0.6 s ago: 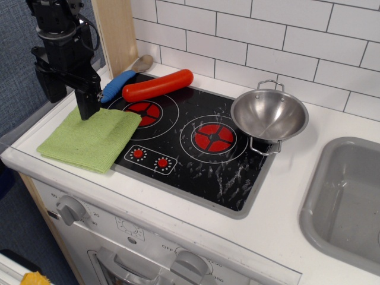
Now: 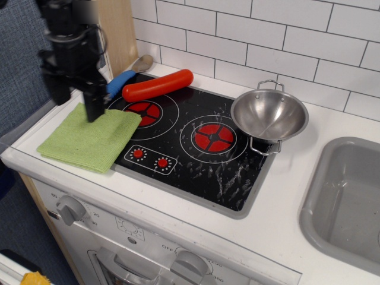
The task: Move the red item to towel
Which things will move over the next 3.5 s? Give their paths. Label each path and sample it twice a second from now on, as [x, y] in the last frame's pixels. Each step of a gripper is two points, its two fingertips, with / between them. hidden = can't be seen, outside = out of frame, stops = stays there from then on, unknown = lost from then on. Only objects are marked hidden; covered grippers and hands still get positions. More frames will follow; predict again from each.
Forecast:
red toy sausage: [158, 87] [158, 87] [158, 87] [131, 86] [91, 105] [76, 124] [77, 127] [78, 129]
black robot gripper: [61, 103]/[93, 120] [98, 96]/[124, 112] [135, 90]/[156, 105] [115, 95]/[130, 106] [76, 114]/[92, 125] [53, 124]/[72, 137] [43, 111]/[66, 128] [34, 102]/[61, 122]

